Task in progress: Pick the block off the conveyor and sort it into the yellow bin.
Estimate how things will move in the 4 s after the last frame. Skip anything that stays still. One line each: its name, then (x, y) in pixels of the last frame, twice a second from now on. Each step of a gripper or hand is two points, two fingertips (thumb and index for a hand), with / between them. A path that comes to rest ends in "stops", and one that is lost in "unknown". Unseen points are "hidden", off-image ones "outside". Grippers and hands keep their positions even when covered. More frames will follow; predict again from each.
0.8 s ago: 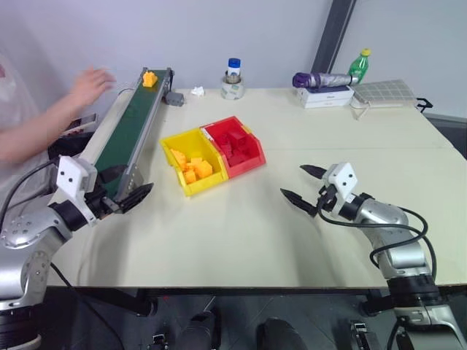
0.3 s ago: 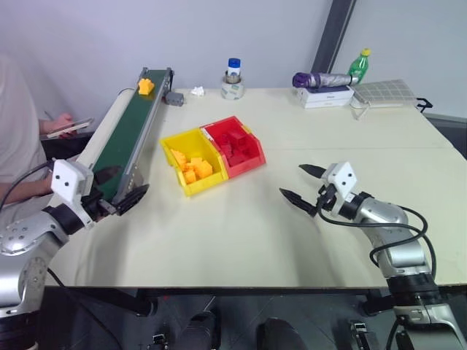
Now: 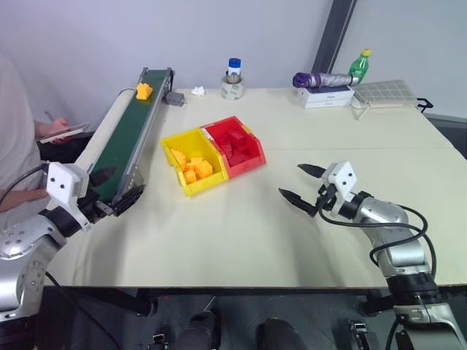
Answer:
yellow toy block: (144, 92) (136, 101) (131, 111) (126, 121) (120, 134) (114, 147) (102, 163) (106, 162) (174, 133)
left gripper: (117, 168)/(145, 185) (91, 177)/(102, 184) (76, 186)/(80, 189) (79, 187)/(83, 190) (85, 180)/(90, 183) (88, 172)/(95, 174) (95, 158)/(117, 161) (99, 153)/(119, 154) (169, 125)/(185, 126)
human hand on the right: (61, 182)/(70, 189) (60, 173)/(69, 177) (64, 165)/(73, 164) (60, 173)/(68, 173) outside outside outside outside (66, 173)/(72, 172)

